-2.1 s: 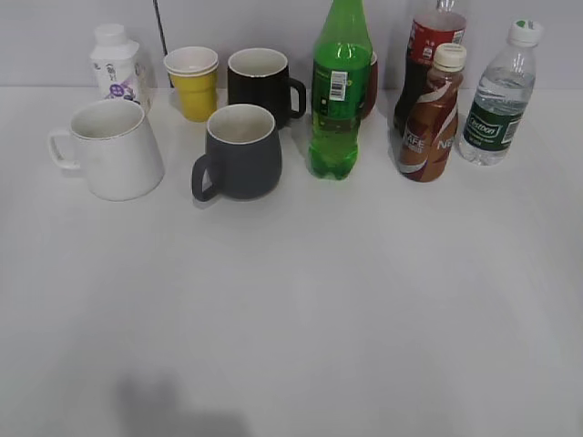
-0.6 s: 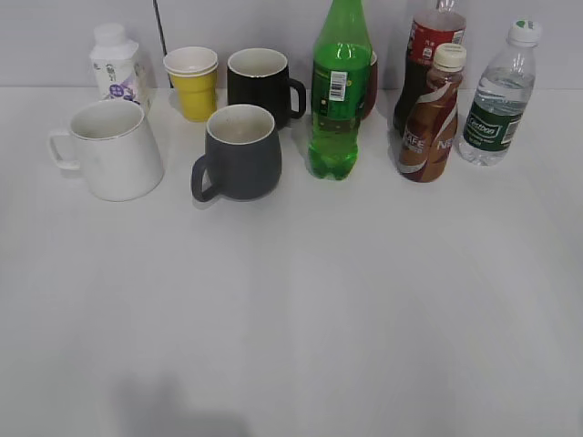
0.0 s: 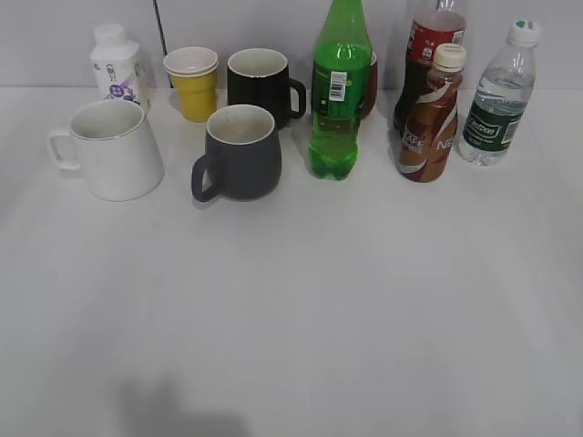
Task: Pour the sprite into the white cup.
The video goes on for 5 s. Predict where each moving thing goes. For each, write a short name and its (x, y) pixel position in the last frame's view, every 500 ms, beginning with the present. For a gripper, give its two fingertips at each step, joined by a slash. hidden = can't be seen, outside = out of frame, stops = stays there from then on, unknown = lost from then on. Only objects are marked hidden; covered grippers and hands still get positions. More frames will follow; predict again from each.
white mug: (113, 150) (113, 150) (113, 150) (113, 150) (112, 150) (83, 123) (65, 107) (61, 105) (69, 98) (75, 95) (93, 122)
green sprite bottle: (340, 87) (340, 87) (340, 87) (340, 87) (340, 87) (340, 87) (340, 87) (340, 87) (340, 87) (340, 87) (308, 59)
robot's left gripper: outside outside outside/(19, 158) (27, 145)/(58, 148) (68, 131)/(72, 132) (27, 88)/(30, 89) (1, 72)/(5, 73) outside/(3, 76) outside (16, 37)/(21, 39) (15, 58)/(19, 61)
robot's right gripper: outside outside outside outside outside outside outside (381, 137)/(440, 109) (320, 109)/(375, 99) (307, 100)/(356, 94) (307, 77)/(340, 61)

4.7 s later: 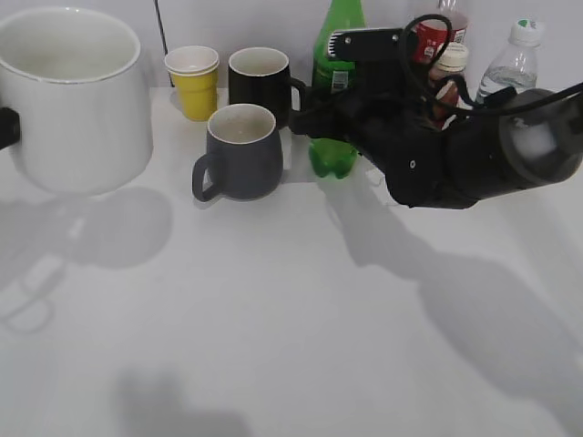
white mug: (73, 100) (104, 135) (135, 168) (150, 184) (150, 186) (149, 188) (149, 192) (149, 185) (123, 138) (109, 124) (116, 148)
green sprite bottle: (340, 87) (290, 43) (274, 31) (278, 28) (275, 13) (273, 7) (275, 11) (272, 29) (302, 52) (344, 81) (362, 105)
robot's left gripper: (13, 44)/(17, 46) (41, 75)/(45, 77) (95, 116)/(99, 118) (109, 123)/(113, 125) (109, 124)/(112, 127) (108, 126)/(112, 128) (108, 128)/(112, 130) (109, 125)/(113, 128) (74, 90)/(78, 92) (55, 80)/(59, 81) (66, 128)/(69, 128)
robot's right gripper: (311, 96)/(347, 91) (289, 26)/outside (262, 49)/outside (261, 31)/outside (267, 24)/outside outside outside (278, 62)/(277, 11) (270, 59)/(303, 33) (318, 113)/(354, 101) (315, 131)/(349, 115)

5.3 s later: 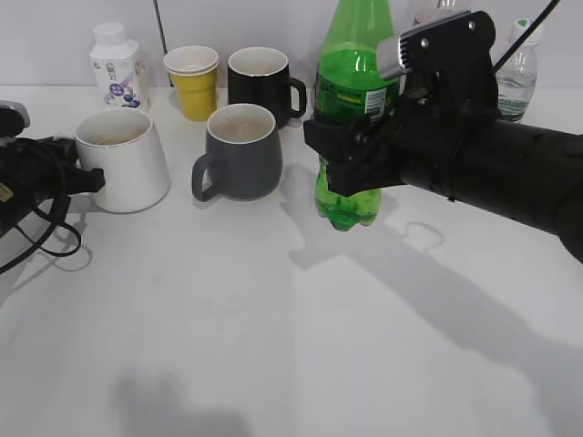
green sprite bottle: (357, 103) (376, 104) (396, 104) (390, 113) (386, 116) stops
robot's left gripper: (72, 141)/(76, 141) (55, 146)/(74, 147) (22, 162)/(44, 164) outside/(15, 148) outside/(11, 139) outside outside stops
robot's right gripper: (313, 130)/(346, 113) (313, 129)/(347, 113) (357, 100)/(393, 94) (351, 136)/(383, 127) (344, 127)/(393, 112) outside outside outside stops

